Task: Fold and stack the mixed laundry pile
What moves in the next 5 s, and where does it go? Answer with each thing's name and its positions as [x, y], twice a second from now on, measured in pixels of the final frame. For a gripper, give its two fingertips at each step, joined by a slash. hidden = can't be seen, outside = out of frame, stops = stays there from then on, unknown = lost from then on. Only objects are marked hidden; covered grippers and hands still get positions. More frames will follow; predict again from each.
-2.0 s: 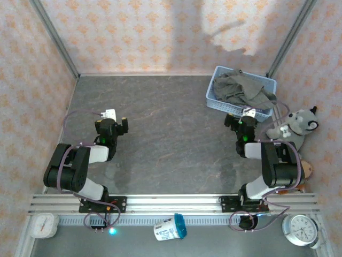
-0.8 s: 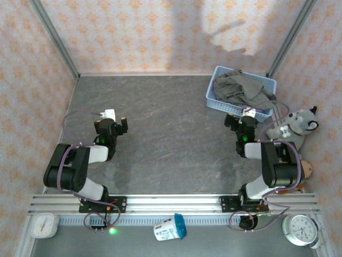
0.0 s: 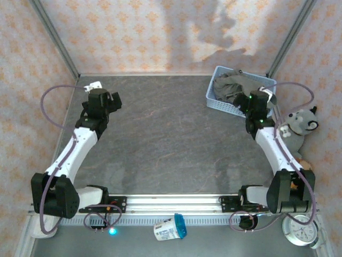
light blue plastic basket: [241, 94] [241, 94] [241, 94] [236, 96] [221, 104] [224, 106] [240, 108] [258, 104] stops
grey drawstring shorts: [242, 90] [242, 90] [242, 90] [237, 93] [222, 100] [225, 102] [242, 103] [257, 101] [257, 101] [258, 101] [257, 97]
purple garment: hidden hidden hidden hidden [223, 109] [224, 111] [239, 113] [254, 108] stops
robot's left gripper: [93, 102]/[113, 96] [115, 116]/[134, 110] [128, 122]/[146, 115] [135, 119]/[152, 112] [141, 119]/[159, 114] [140, 122]/[158, 116] [143, 121]/[161, 115] [141, 120]/[159, 114] [144, 114]/[162, 108] [149, 117]/[167, 112] [145, 120]/[163, 113]
robot's right gripper: [242, 98]/[259, 108] [227, 104]/[243, 110] [223, 101]/[239, 101] [217, 106]/[234, 108] [200, 118]/[217, 118] [204, 121]/[216, 120] [216, 109]/[222, 109] [233, 98]/[237, 98] [240, 88]/[256, 91] [257, 99]/[261, 100] [262, 72]/[262, 73]

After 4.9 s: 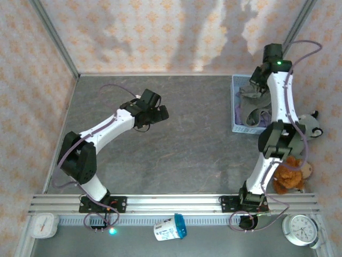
grey drawstring shorts: [258, 99] [248, 92] [190, 112] [156, 123] [156, 123] [157, 122] [157, 114] [158, 104] [159, 100] [163, 109] [159, 90]
robot's left gripper: [146, 121]/[163, 114] [143, 107]/[162, 100] [117, 111]/[134, 101] [112, 129]/[130, 121] [114, 150]/[131, 141] [125, 145]/[128, 142] [124, 134]/[124, 134] [113, 66]/[113, 66] [96, 59]/[96, 59] [114, 81]/[114, 81] [91, 59]/[91, 59]
robot's right gripper: [260, 83]/[260, 83] [242, 44]/[242, 44] [205, 33]/[205, 33] [178, 82]/[193, 87] [184, 131]/[198, 135] [178, 142]/[179, 143] [192, 121]/[193, 121] [194, 73]/[195, 74] [202, 87]/[202, 87] [196, 91]/[197, 91] [201, 79]/[202, 79]

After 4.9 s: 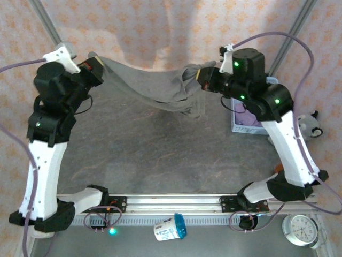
grey drawstring shorts: [159, 88] [158, 99] [167, 108] [173, 111] [173, 111] [170, 111] [167, 113] [168, 114] [168, 116] [170, 110] [174, 94]
robot's left gripper: [97, 59]/[97, 59] [92, 50]/[92, 50] [126, 83]/[142, 75] [131, 114]/[147, 108] [146, 135]/[157, 132] [139, 123]/[139, 123] [124, 98]/[135, 94] [118, 121]/[132, 115] [124, 125]/[131, 121] [129, 111]/[129, 111] [117, 46]/[117, 46]
robot's right gripper: [198, 74]/[199, 74] [204, 80]/[205, 81] [201, 82]/[211, 89] [206, 116]/[218, 122] [206, 125]/[216, 131] [211, 115]/[211, 116] [202, 99]/[212, 104] [206, 118]/[219, 124] [198, 129]/[210, 136] [204, 111]/[204, 111] [217, 67]/[217, 67]

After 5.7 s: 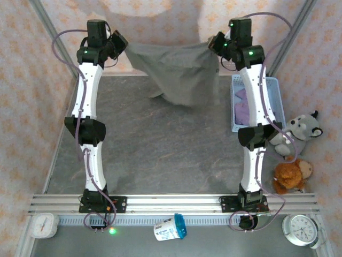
grey drawstring shorts: [181, 72] [179, 75] [173, 109] [172, 118] [172, 117] [176, 102] [182, 70] [173, 97] [172, 116] [172, 117] [174, 136]
robot's left gripper: [124, 42]/[124, 42] [110, 26]/[110, 26] [118, 120]/[132, 108] [127, 120]/[139, 111] [131, 122]/[136, 117] [136, 100]/[136, 100] [120, 25]/[120, 25] [120, 104]/[129, 96] [135, 119]/[140, 116] [135, 136]/[140, 133] [126, 145]/[136, 140]
robot's right gripper: [212, 43]/[212, 43] [218, 40]/[218, 40] [203, 110]/[216, 118] [200, 131]/[213, 138] [204, 132]/[208, 135] [207, 105]/[208, 105] [220, 33]/[220, 33] [205, 124]/[215, 130] [197, 121]/[204, 125] [195, 134]/[202, 137] [202, 147]/[211, 149]

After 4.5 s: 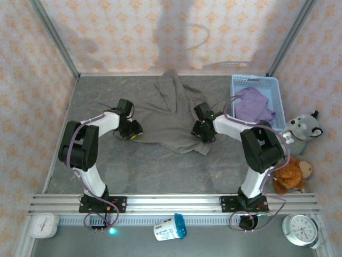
grey drawstring shorts: [172, 117] [174, 136] [174, 136] [175, 136] [175, 136] [174, 135] [174, 134] [173, 132] [169, 128] [167, 126] [167, 126]
robot's left gripper: [135, 136]/[140, 133] [126, 144]/[136, 139] [141, 104]/[152, 98] [155, 95]/[164, 92] [153, 107]/[153, 107] [122, 121]/[131, 119] [150, 101]/[153, 100] [138, 107]/[141, 106] [131, 99]/[137, 95] [130, 95]/[143, 85] [134, 122]/[150, 114]
robot's right gripper: [195, 134]/[202, 138] [202, 147]/[211, 149] [198, 114]/[208, 117] [204, 109]/[213, 113] [203, 112]/[212, 116] [203, 113]/[212, 117] [204, 108]/[212, 112] [207, 104]/[214, 107] [198, 97]/[210, 103] [201, 123]/[215, 130] [204, 142]/[214, 151]

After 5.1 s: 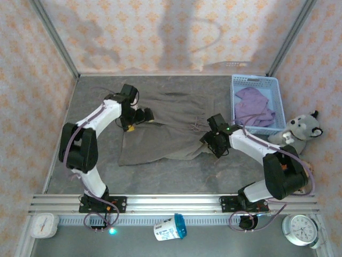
grey drawstring shorts: [167, 126] [165, 125] [164, 124] [164, 125] [167, 119] [167, 111] [166, 108] [165, 105] [165, 102] [165, 101] [165, 100]
robot's left gripper: [134, 127]/[150, 120] [117, 151]/[134, 143] [118, 165]/[128, 158] [123, 160]/[123, 160] [121, 125]/[121, 125] [131, 80]/[134, 78] [127, 95]/[141, 86] [133, 105]/[133, 105] [130, 108]/[130, 108] [129, 108]/[129, 108] [124, 108]/[132, 105]
robot's right gripper: [204, 143]/[214, 152] [202, 139]/[209, 147] [203, 140]/[207, 144] [206, 144]/[207, 145] [207, 137]/[208, 137] [205, 101]/[212, 108] [205, 89]/[217, 97] [203, 106]/[212, 110] [203, 108]/[207, 109] [213, 92]/[214, 92] [211, 100]/[221, 105]

